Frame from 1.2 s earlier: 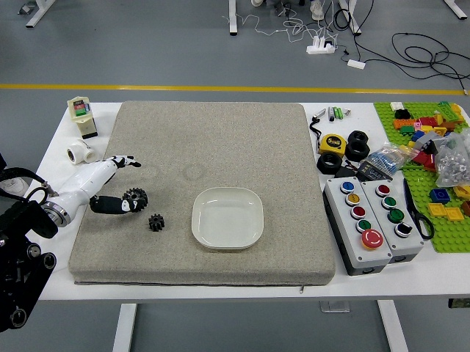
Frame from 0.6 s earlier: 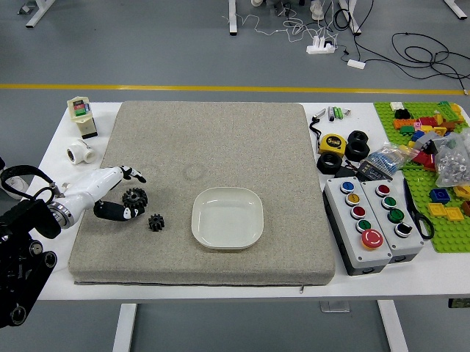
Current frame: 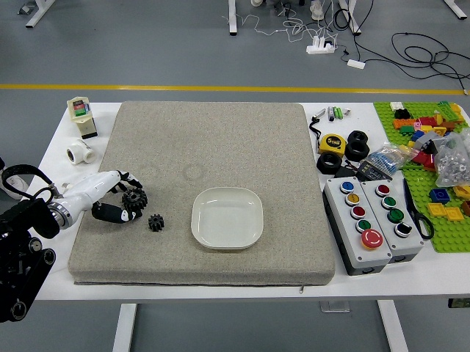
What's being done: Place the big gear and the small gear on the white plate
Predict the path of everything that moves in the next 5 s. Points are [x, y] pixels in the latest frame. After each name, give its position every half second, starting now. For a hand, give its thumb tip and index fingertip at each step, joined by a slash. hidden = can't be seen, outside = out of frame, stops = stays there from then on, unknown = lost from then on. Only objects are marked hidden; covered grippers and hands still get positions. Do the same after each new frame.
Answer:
big black gear: [135, 199] [136, 203] [138, 196] [176, 194] [224, 204] [230, 221] stops
white and black robot hand: [141, 213]/[142, 188] [142, 215]/[144, 191] [145, 208]/[146, 184] [181, 208]/[186, 182] [226, 220]/[235, 193] [230, 224]/[244, 179] [192, 215]/[204, 171] [166, 229]/[177, 205] [159, 236]/[170, 221] [158, 234]/[167, 221] [156, 230]/[163, 219]

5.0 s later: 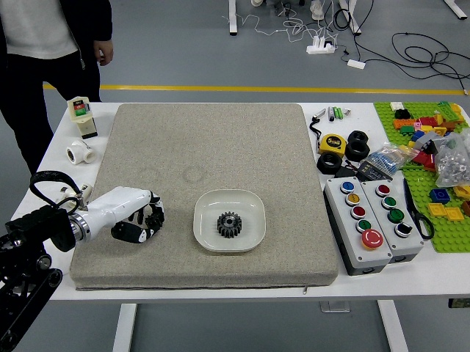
small black gear: [154, 221] [188, 196] [230, 198] [248, 217] stops
white and black robot hand: [156, 230]/[163, 219] [190, 205]/[198, 192] [232, 208]/[242, 191] [240, 218]/[254, 158] [207, 186]/[201, 125] [166, 169]/[149, 135] [138, 149]/[140, 142] [102, 137]/[123, 138] [104, 139]/[124, 140] [104, 143]/[124, 144] [105, 143]/[124, 144]

